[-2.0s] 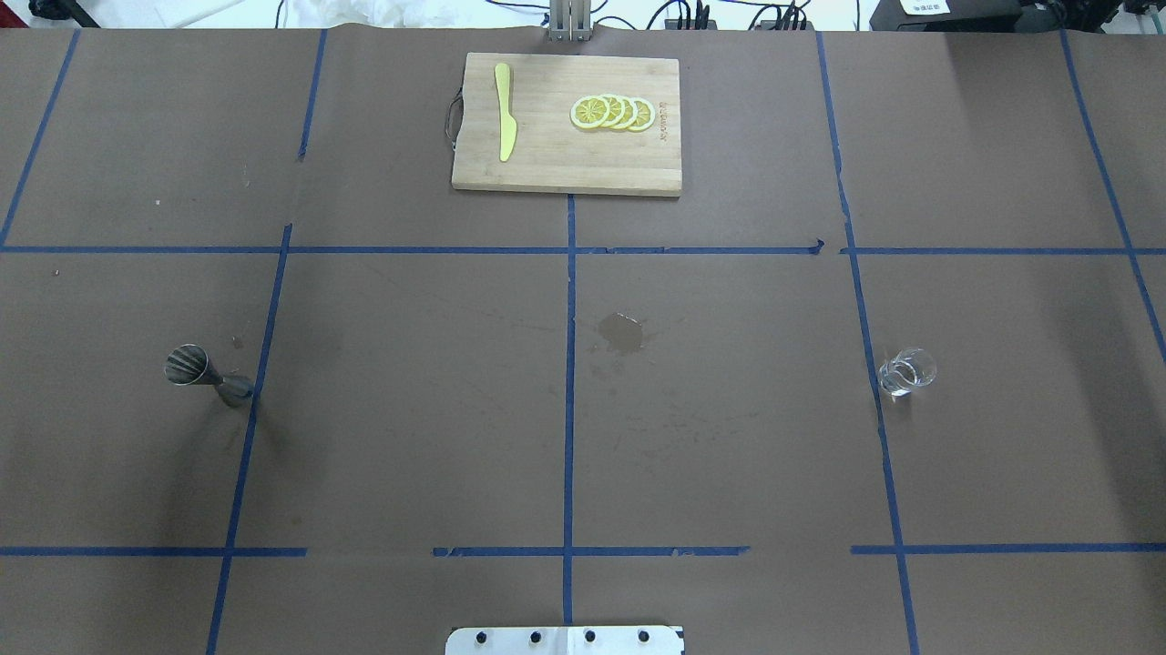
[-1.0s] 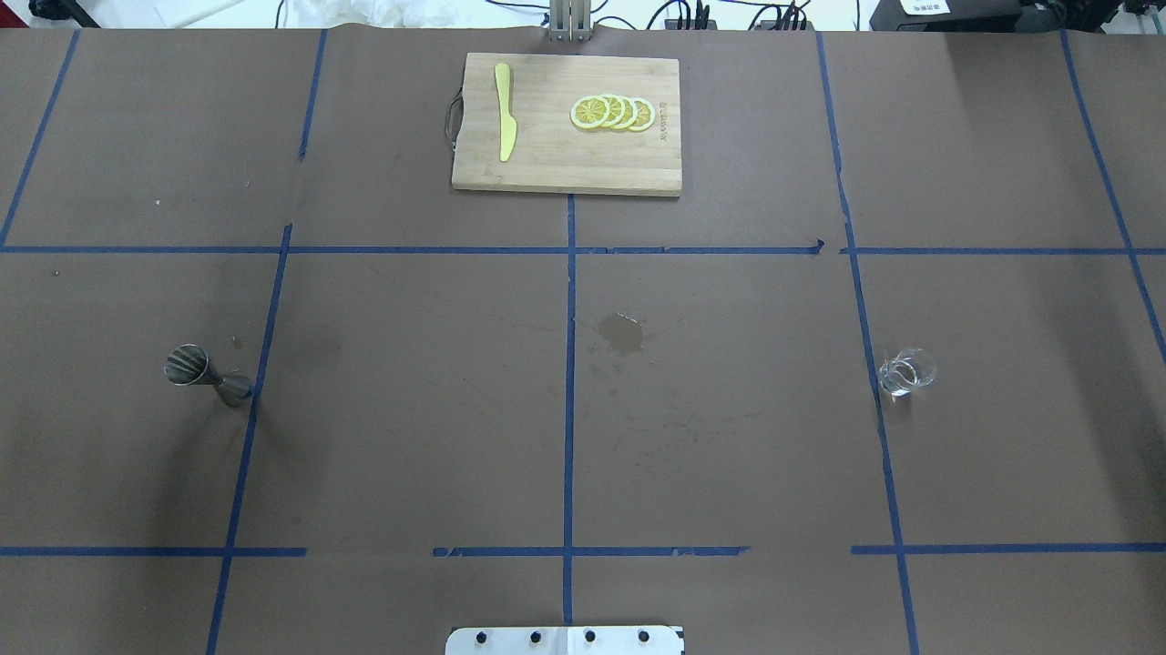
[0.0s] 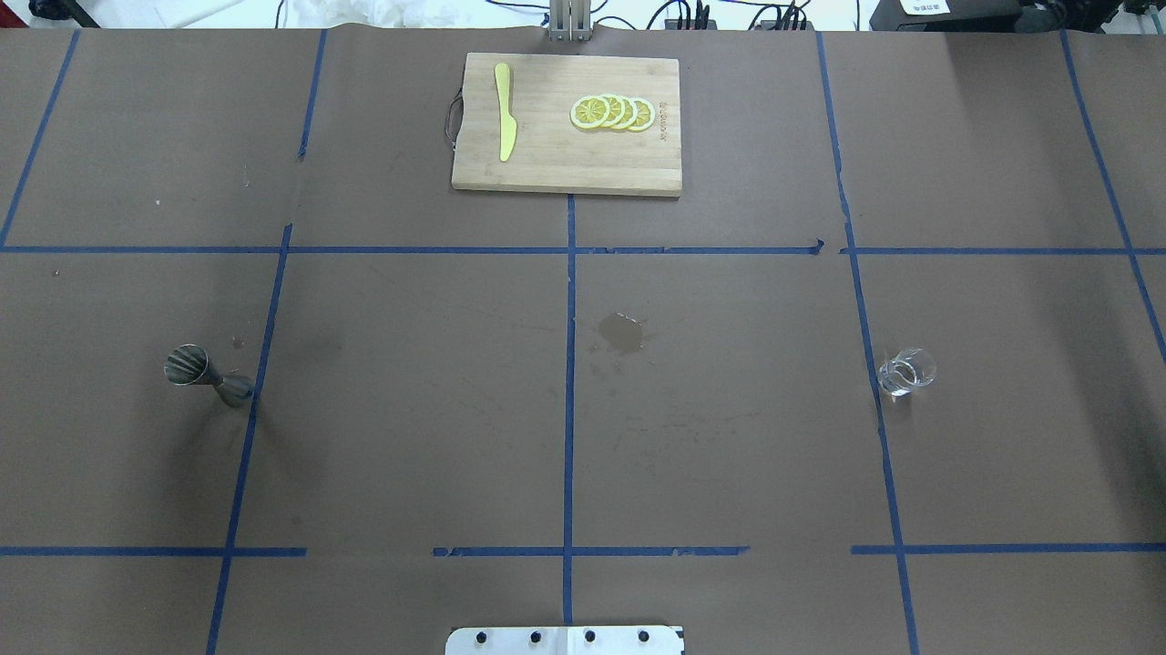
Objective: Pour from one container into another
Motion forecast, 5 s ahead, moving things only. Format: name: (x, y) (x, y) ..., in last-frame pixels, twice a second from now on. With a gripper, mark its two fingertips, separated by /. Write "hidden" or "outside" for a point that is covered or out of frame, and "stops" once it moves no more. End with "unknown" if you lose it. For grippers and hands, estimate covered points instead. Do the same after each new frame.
robot's left gripper: outside outside outside/(8, 144) outside/(18, 181) (12, 204)/(95, 226) (78, 290)/(156, 304) (133, 344)/(201, 357) (146, 358)/(214, 370) (160, 363)/(227, 374) (174, 367)/(241, 378) (175, 369)/(242, 382)

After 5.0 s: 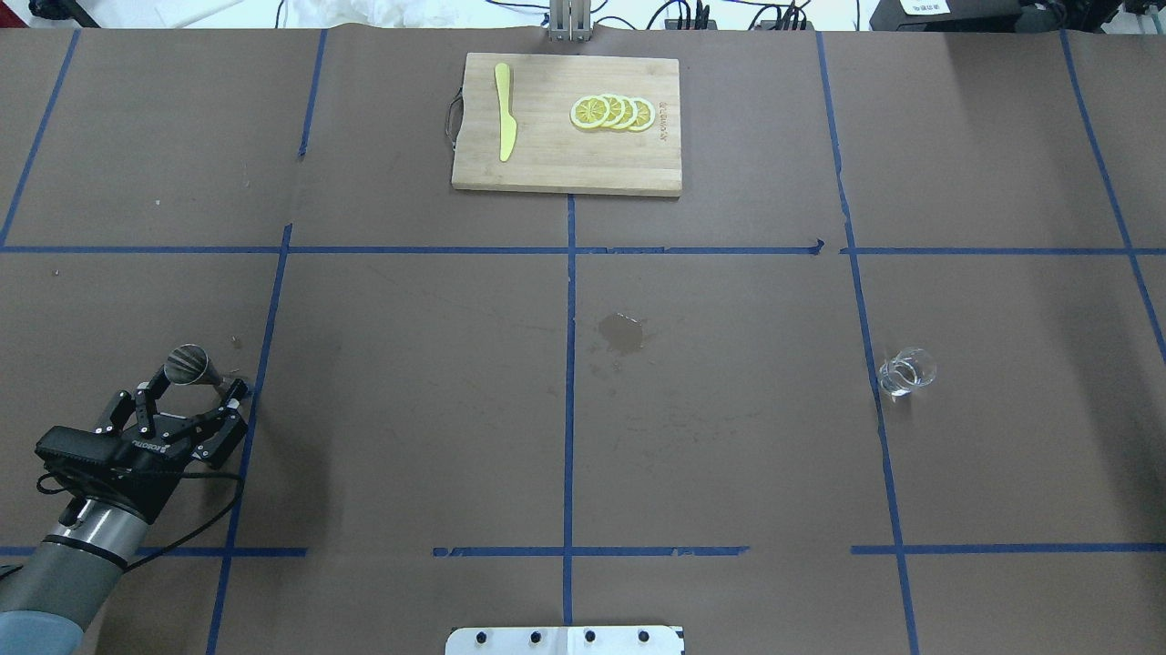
steel jigger: (208, 377) (208, 377) (208, 377) (208, 377) (208, 376) (207, 374) (204, 371) (198, 356) (224, 333) (310, 296) (396, 259)
robot's left gripper: (176, 369)/(243, 383) (189, 376)/(255, 391) (198, 375)/(255, 388) (192, 371)/(248, 383) (195, 370)/(245, 380) (214, 370)/(229, 373) (213, 365)/(227, 368) (203, 354)/(218, 359) (229, 320)/(240, 332) (281, 292)/(287, 308) (409, 259)/(411, 276)

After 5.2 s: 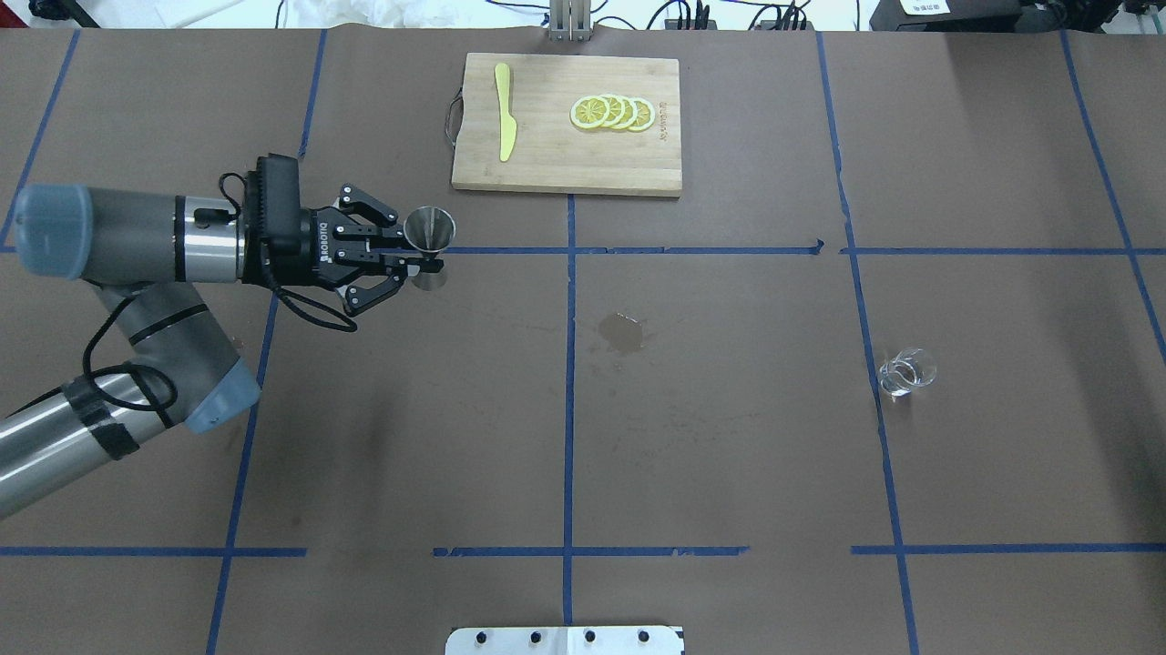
steel jigger: (428, 246) (518, 257) (569, 270) stops
robot's left gripper: (447, 249)/(449, 266) (536, 257)/(539, 274) (579, 273)/(582, 289) stops
robot's right gripper: outside outside outside outside (1084, 243)/(1161, 253) (977, 284)/(1058, 296) (975, 316)/(1054, 323) (934, 332)/(1012, 337) (894, 335)/(969, 337) (886, 346)/(960, 348) (883, 352)/(954, 354)

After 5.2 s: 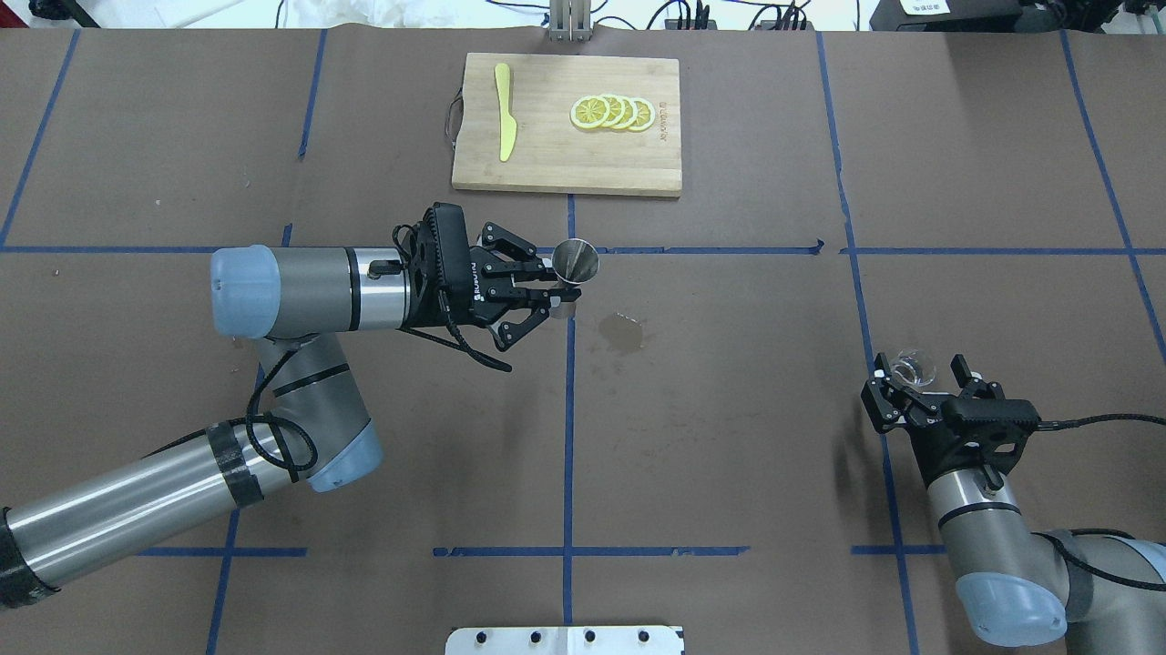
small clear glass cup: (907, 375) (907, 375) (907, 375) (907, 375) (907, 375) (909, 375) (907, 372) (909, 350) (896, 322) (843, 298) (793, 259)
robot's right gripper: (880, 353)/(951, 355) (875, 357)/(945, 360) (878, 357)/(942, 359) (877, 358)/(942, 360) (876, 360)/(939, 361) (881, 360)/(928, 361) (882, 358)/(920, 358) (882, 344)/(921, 343) (886, 308)/(927, 304) (813, 287)/(854, 280) (766, 250)/(807, 236)

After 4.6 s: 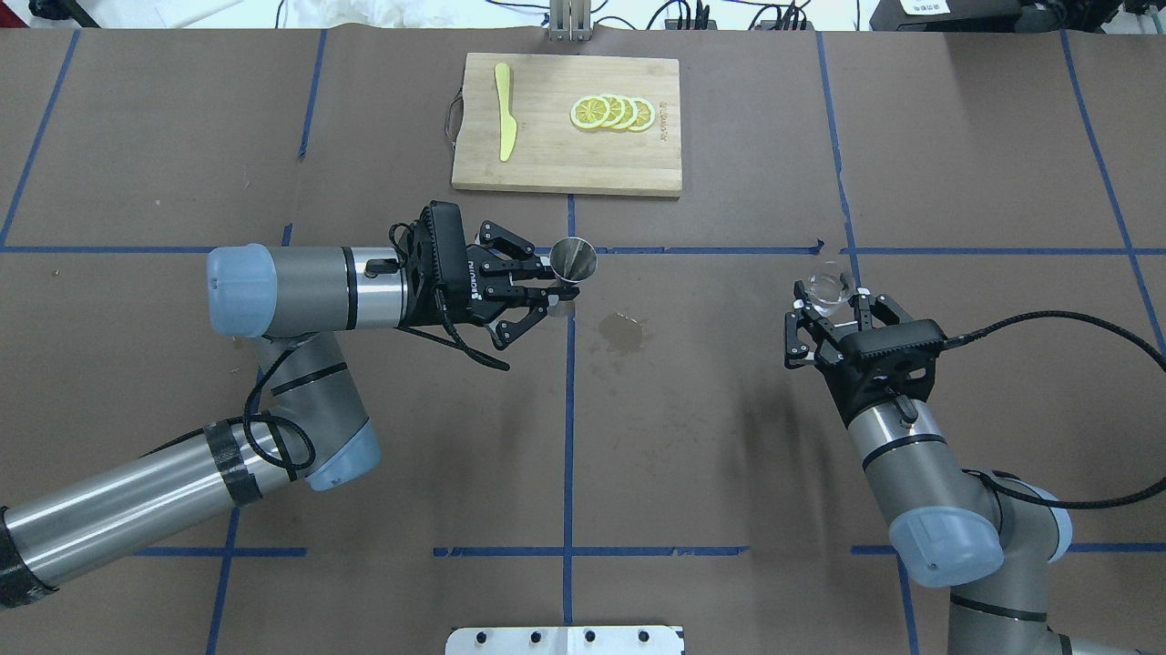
small clear glass cup: (825, 291) (776, 248) (699, 208) (670, 221) (641, 225) (622, 224) (620, 224) (615, 224) (611, 223) stops
robot's right gripper: (799, 278)/(839, 270) (749, 239)/(791, 224) (680, 208)/(725, 187) (661, 225)/(702, 202) (629, 230)/(668, 203) (614, 229)/(649, 201) (614, 229)/(647, 200) (614, 226)/(644, 194) (608, 225)/(634, 191) stops

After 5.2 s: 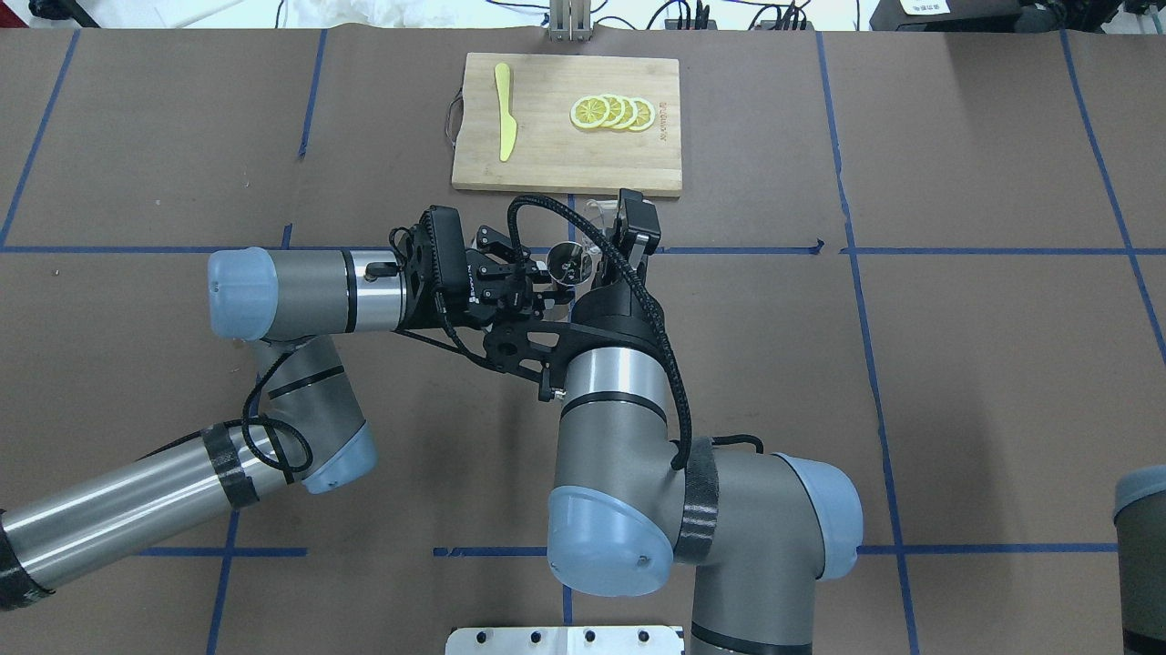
small clear glass cup: (601, 222) (597, 221) (592, 220) (588, 218) (585, 213) (585, 205) (619, 205) (674, 212) (753, 236) (822, 266) (859, 302)
robot's right gripper: (614, 224)/(628, 187) (614, 224)/(626, 186) (606, 221)/(617, 183) (603, 221)/(614, 182) (599, 215)/(612, 176) (589, 201)/(612, 163) (605, 205)/(646, 174) (651, 212)/(699, 196) (725, 228)/(772, 220) (794, 258)/(836, 254) (842, 284)/(880, 282)

